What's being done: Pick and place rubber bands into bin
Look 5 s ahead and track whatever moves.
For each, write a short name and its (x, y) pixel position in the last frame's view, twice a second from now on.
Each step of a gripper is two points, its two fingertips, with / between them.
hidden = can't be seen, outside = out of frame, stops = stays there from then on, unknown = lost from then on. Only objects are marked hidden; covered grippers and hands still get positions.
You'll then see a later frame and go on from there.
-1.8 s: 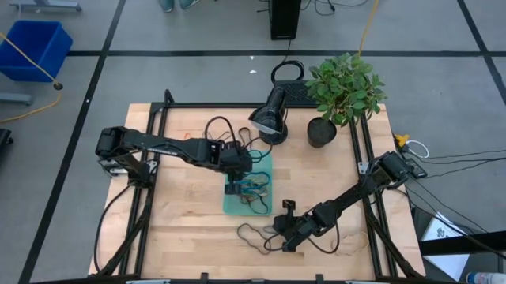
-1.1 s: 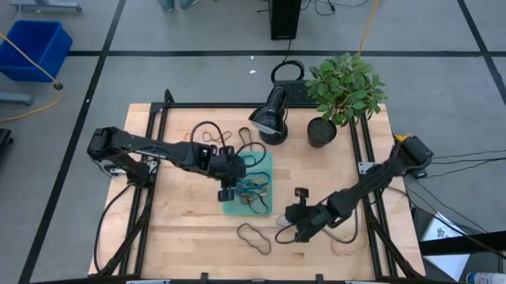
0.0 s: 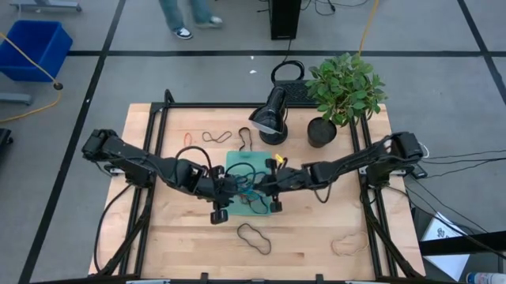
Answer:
large black rubber band: (254, 238) (254, 238) (254, 238) (254, 238) (254, 238) (254, 238) (254, 238) (254, 238) (254, 238) (254, 238) (251, 224)
robot's left gripper: (233, 197)/(233, 202) (239, 208)/(239, 214) (245, 216)/(244, 222) (243, 221)/(243, 226) (244, 221)/(243, 226) (242, 215)/(241, 220) (242, 227)/(240, 232) (244, 236)/(242, 240) (243, 235)/(241, 239) (240, 240)/(240, 240) (241, 239)/(241, 239)
robot's right gripper: (252, 188)/(252, 188) (253, 192)/(253, 192) (253, 192)/(253, 191) (253, 192)/(253, 191) (253, 194)/(252, 186) (264, 186)/(264, 176) (276, 177)/(277, 168) stops

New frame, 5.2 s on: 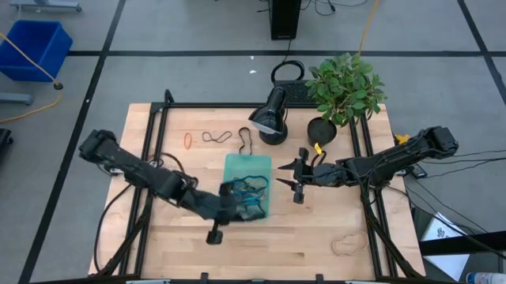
large black rubber band: (250, 215) (252, 186) stops
robot's left gripper: (244, 222)/(244, 222) (246, 188)/(246, 188) (245, 190)/(245, 191) (245, 190)/(244, 192) (242, 187)/(241, 193) (243, 178)/(242, 189) (249, 178)/(245, 189) (244, 172)/(240, 184) (219, 158)/(217, 170) (210, 158)/(209, 169) (210, 157)/(209, 169)
robot's right gripper: (276, 178)/(278, 168) (276, 178)/(278, 168) (276, 178)/(278, 168) (276, 178)/(278, 168) (276, 178)/(278, 168) (277, 180)/(278, 170) (301, 197)/(300, 186) (329, 227)/(329, 217) (337, 240)/(337, 230) (337, 248)/(336, 238) (340, 242)/(340, 233)

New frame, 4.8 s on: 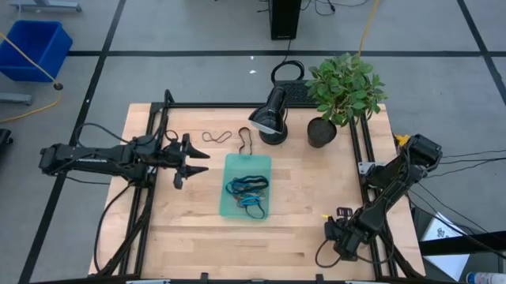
tan rubber band: (349, 244) (349, 244) (349, 244) (349, 243) (328, 227) (286, 186) (260, 176) (247, 186) (244, 188) stops
robot's right gripper: (340, 244)/(339, 235) (339, 243)/(340, 234) (341, 240)/(340, 232) (340, 236)/(340, 236) (321, 227)/(321, 227) (283, 179)/(283, 179) (264, 163)/(264, 163) (243, 179)/(243, 179) (248, 184)/(248, 184) stops

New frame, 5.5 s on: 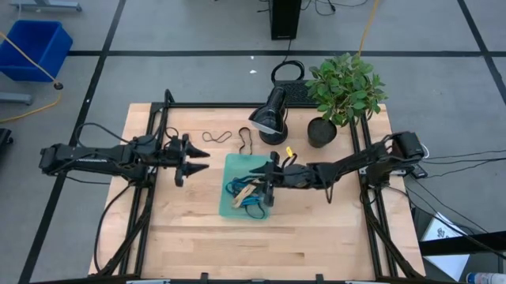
black rubber band: (245, 141) (245, 141) (245, 141) (245, 141) (245, 141) (245, 141) (244, 141) (234, 137) (228, 136) (232, 162) (238, 186)
robot's left gripper: (210, 156)/(209, 167) (207, 134)/(212, 142) (224, 125)/(228, 133) (237, 127)/(241, 134) (239, 126)/(243, 134) (238, 130)/(242, 136) (239, 133)/(239, 134) (231, 127)/(231, 127) (224, 124)/(224, 125) (236, 156)/(237, 156) (248, 183)/(248, 183)
robot's right gripper: (247, 181)/(249, 171) (252, 178)/(254, 169) (255, 187)/(256, 177) (256, 187)/(258, 177) (257, 188)/(259, 179) (257, 188)/(259, 179) (258, 189)/(260, 179) (261, 192)/(263, 182) (281, 192)/(281, 182) (291, 187)/(291, 178) (291, 187)/(291, 177)

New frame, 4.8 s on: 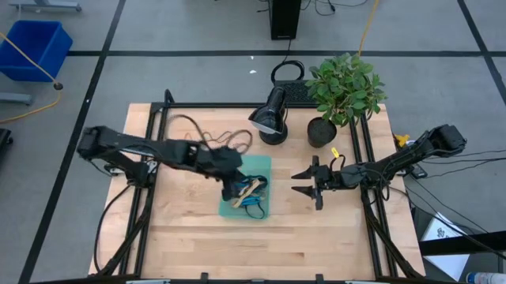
robot's left gripper: (244, 175)/(245, 176) (248, 185)/(248, 186) (254, 181)/(255, 184) (253, 180)/(255, 187) (236, 158)/(239, 169) (190, 123)/(200, 130) (185, 124)/(195, 127) (182, 135)/(192, 137) (183, 141)/(193, 143) (186, 144)/(191, 145) (189, 144)/(189, 144)
robot's right gripper: (291, 187)/(291, 177) (291, 186)/(291, 177) (291, 186)/(291, 177) (291, 186)/(291, 177) (291, 186)/(291, 176) (291, 180)/(291, 172) (291, 177)/(292, 168) (290, 172)/(291, 164) stops

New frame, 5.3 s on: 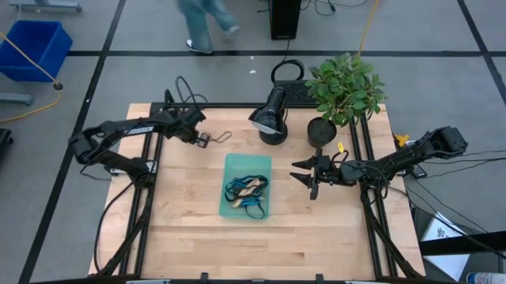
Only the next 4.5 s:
small orange rubber band: hidden hidden (236, 163) (246, 180) (246, 183) stops
robot's left gripper: (193, 140)/(193, 140) (212, 139)/(212, 139) (234, 162)/(234, 162) (244, 179)/(244, 179) (243, 180)/(243, 181) (242, 179)/(244, 183) (240, 165)/(242, 173) (214, 140)/(217, 149) (206, 130)/(210, 138) (215, 133)/(217, 141)

